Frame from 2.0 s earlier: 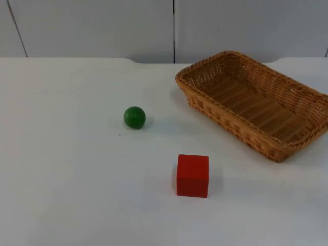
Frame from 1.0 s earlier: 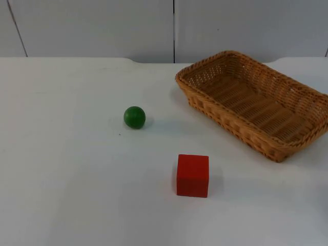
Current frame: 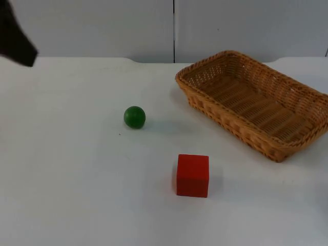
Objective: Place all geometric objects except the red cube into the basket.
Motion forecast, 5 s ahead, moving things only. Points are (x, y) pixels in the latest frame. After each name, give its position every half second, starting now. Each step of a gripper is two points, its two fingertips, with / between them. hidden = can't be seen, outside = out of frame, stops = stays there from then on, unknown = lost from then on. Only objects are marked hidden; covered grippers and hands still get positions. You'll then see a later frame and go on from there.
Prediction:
green ball: (135, 117) (135, 117) (135, 117) (135, 117) (132, 112) (125, 79) (135, 35) (173, 40) (220, 68) (224, 87) (225, 103)
robot's left gripper: outside/(17, 59) (72, 66)/(105, 88) (108, 87)/(134, 108) (118, 106)/(144, 125) (127, 112)/(140, 121) (122, 69)/(138, 76) (120, 35)/(138, 41) (189, 17)/(208, 24) (217, 65)/(233, 73) (221, 83)/(237, 90) (221, 58)/(251, 67)

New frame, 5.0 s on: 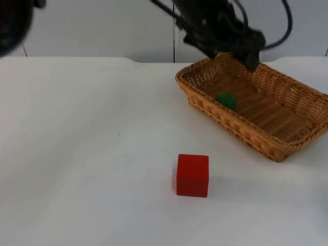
robot's left gripper: (221, 58)/(251, 67) (188, 31)/(222, 38) (139, 66)/(172, 74) (6, 93)/(49, 96) outside outside stops

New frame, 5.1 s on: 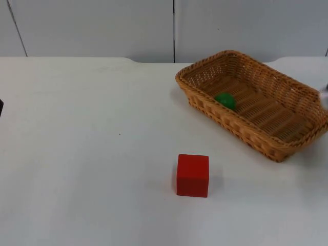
blue cube: hidden hidden (325, 93) (303, 99) (273, 107) stops
robot's right gripper: outside outside outside (275, 96)/(296, 91) (260, 107)/(288, 100) (287, 12)/(323, 4) outside outside outside outside outside

